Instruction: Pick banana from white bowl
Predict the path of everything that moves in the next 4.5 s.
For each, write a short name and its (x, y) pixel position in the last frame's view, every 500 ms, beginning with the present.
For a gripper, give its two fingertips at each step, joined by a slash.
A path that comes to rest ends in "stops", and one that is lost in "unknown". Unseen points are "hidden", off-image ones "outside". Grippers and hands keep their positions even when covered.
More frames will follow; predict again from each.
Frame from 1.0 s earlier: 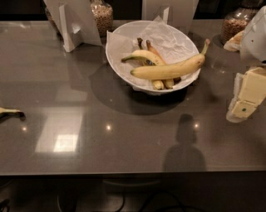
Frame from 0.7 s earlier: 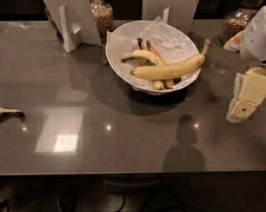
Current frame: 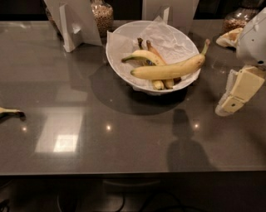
large yellow banana: (171, 69) (171, 69) (171, 69) (171, 69) (171, 69) (171, 69) (172, 70) (172, 69) (172, 68) (178, 64)
robot gripper: (219, 113)/(217, 41) (197, 93)/(197, 30) (176, 74)/(177, 18) (165, 69)/(165, 35) (160, 75)/(156, 48) (160, 80)/(156, 54) (161, 85)/(155, 60) (162, 86)/(156, 64) (162, 79)/(158, 64) (168, 75)/(163, 61)

